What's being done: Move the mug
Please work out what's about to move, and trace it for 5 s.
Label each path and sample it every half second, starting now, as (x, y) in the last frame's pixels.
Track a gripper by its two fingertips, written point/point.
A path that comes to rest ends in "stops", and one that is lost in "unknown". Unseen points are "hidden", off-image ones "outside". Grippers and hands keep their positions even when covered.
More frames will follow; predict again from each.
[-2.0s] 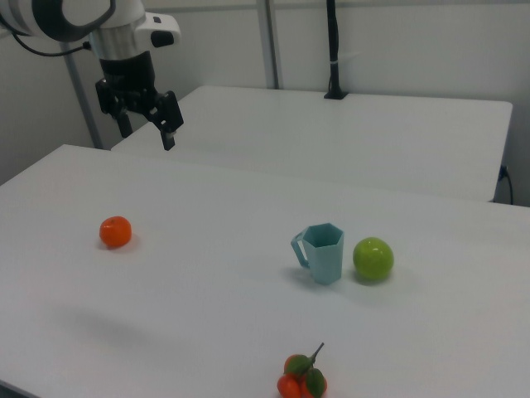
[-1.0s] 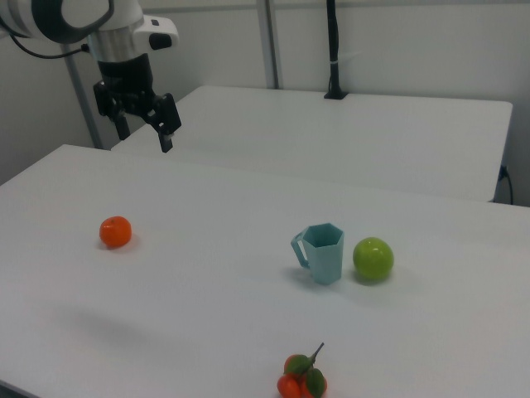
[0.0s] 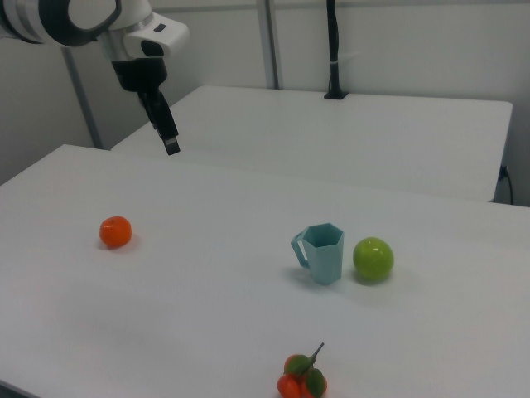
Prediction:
gripper: (174, 152)/(162, 128) (212, 160)/(208, 136) (236, 186)/(235, 165) (250, 215)/(252, 193) (271, 231)/(274, 208) (283, 248)/(286, 225) (288, 257)/(291, 234) (294, 264)/(296, 241) (299, 264)/(301, 247) (302, 268)/(302, 253) (302, 272)/(303, 257)

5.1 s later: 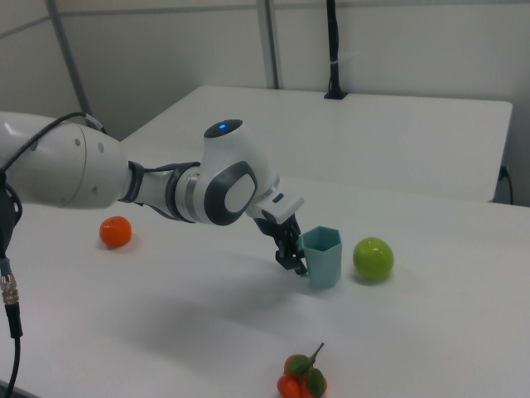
light blue hexagonal mug: (320, 257) (322, 257) (325, 257) (327, 256) (311, 238) (294, 219) (276, 200) (232, 218) (184, 240) (153, 260) (156, 275)
gripper: (303, 272)/(303, 258) (303, 273)/(303, 262) (303, 271)/(303, 264) (304, 271)/(303, 264) (304, 269)/(303, 261) (296, 249)/(295, 242) (258, 221)/(256, 215) (199, 206)/(195, 201) (155, 252)/(148, 250) (139, 287)/(129, 286) (150, 302)/(141, 301)

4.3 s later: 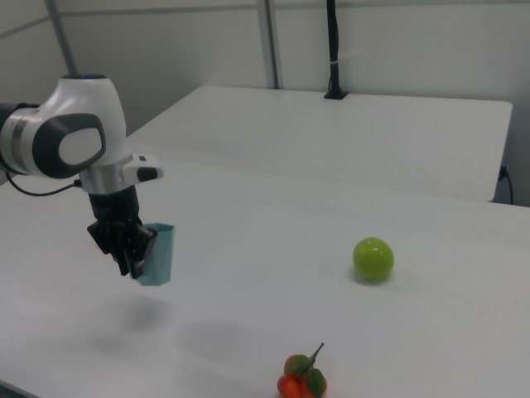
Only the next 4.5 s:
light blue hexagonal mug: (152, 255) (155, 270) (158, 285) (160, 295) stops
gripper: (138, 275)/(129, 274) (147, 301)/(137, 299) (153, 308)/(143, 307) (154, 316)/(143, 315) (166, 323)/(133, 317) (159, 299)/(119, 289) (138, 207)/(104, 195) (127, 166)/(95, 151) (160, 154)/(125, 142) (173, 150)/(136, 139)

